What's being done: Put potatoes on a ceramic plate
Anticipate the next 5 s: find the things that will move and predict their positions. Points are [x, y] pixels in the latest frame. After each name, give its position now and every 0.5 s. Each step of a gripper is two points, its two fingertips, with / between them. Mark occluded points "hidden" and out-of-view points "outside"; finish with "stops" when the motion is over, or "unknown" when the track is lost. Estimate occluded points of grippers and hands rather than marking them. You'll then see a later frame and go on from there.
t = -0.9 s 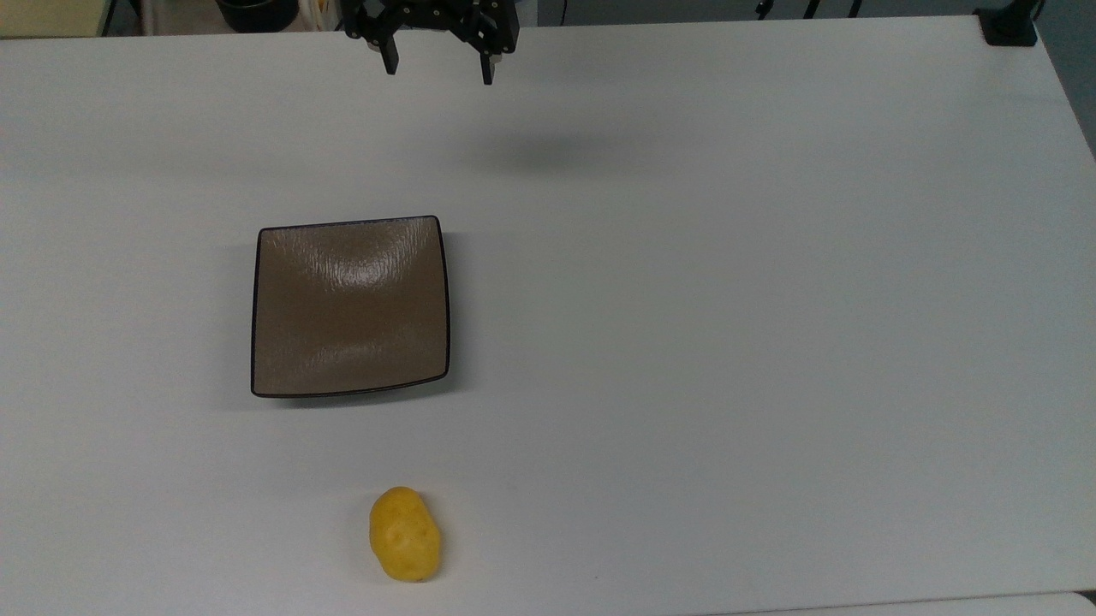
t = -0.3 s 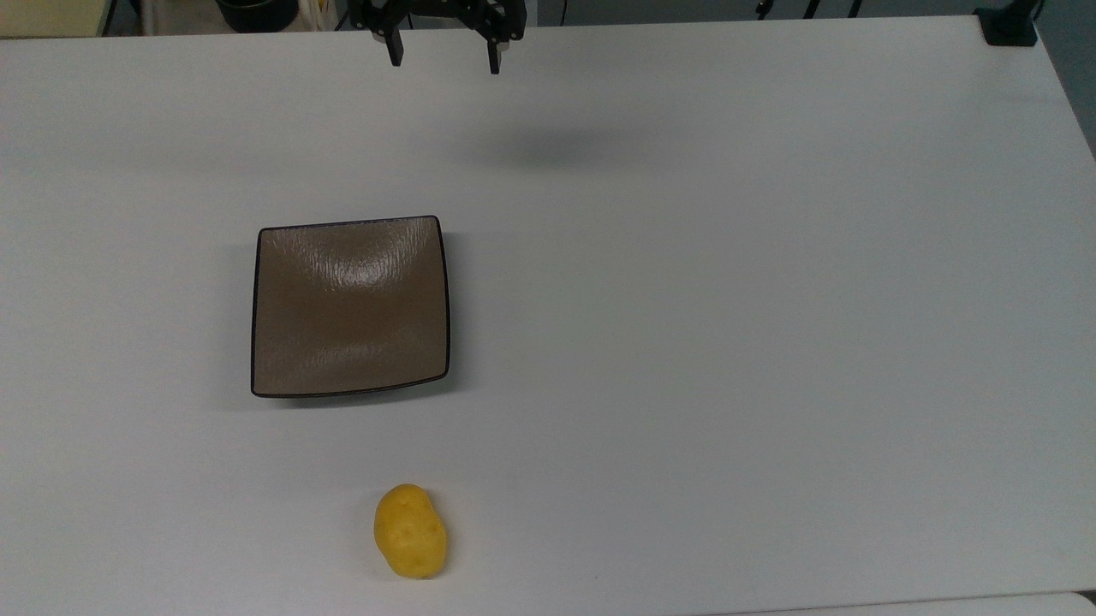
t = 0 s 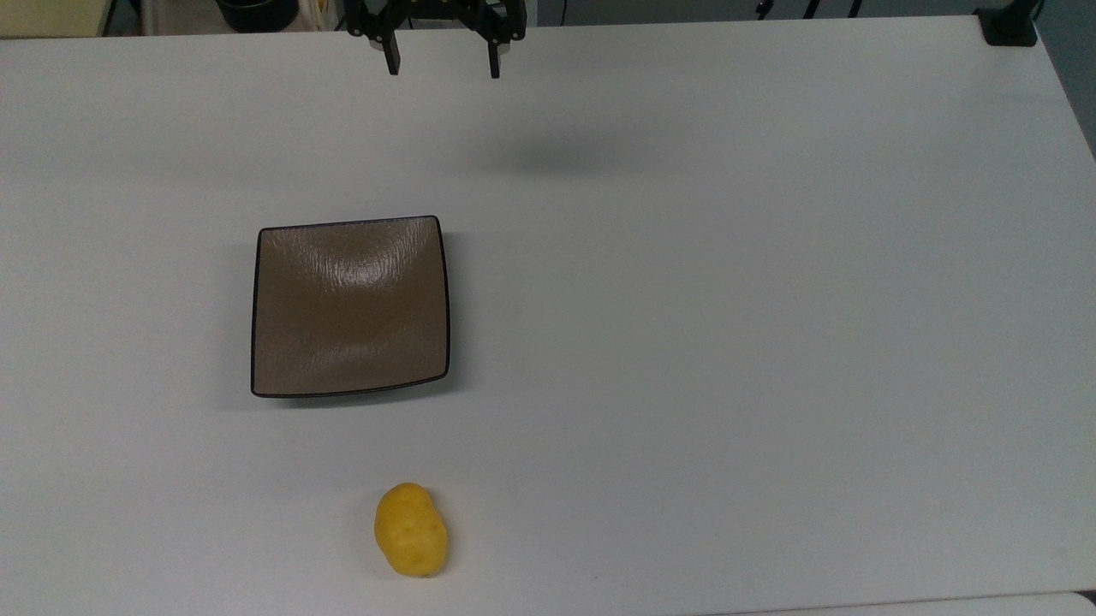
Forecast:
yellow potato: [411, 530] [411, 530] [411, 530] [411, 530] [411, 530] [411, 530] [411, 530] [407, 542] [400, 544] [362, 479] [364, 348]
gripper: [400, 70]/[492, 72] [438, 132]/[533, 129] [417, 252]/[515, 250] [380, 386]/[480, 386] [357, 468]/[452, 467] [355, 500]/[445, 498] [355, 514]/[443, 512] [367, 523]/[436, 518] [370, 526]/[424, 523] [330, 463]/[389, 462] [334, 328]/[391, 329]

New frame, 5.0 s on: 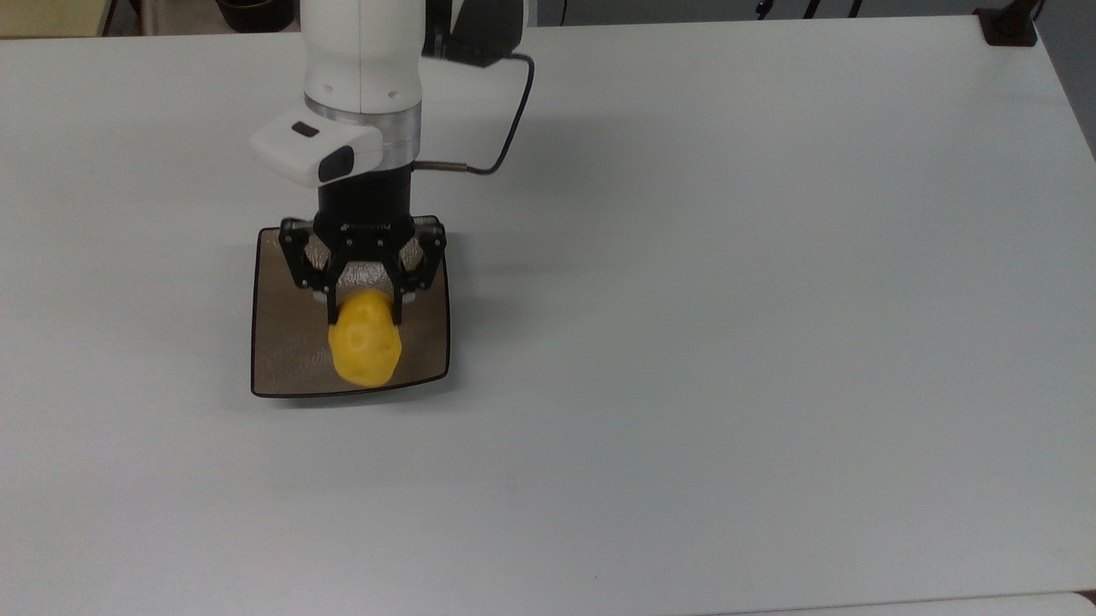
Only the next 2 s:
yellow potato: [365, 339] [335, 299] [368, 296] stops
gripper: [334, 319]/[391, 320] [325, 279]/[409, 281] [337, 212]/[422, 215] [404, 100]/[493, 99] [411, 81]/[500, 90]

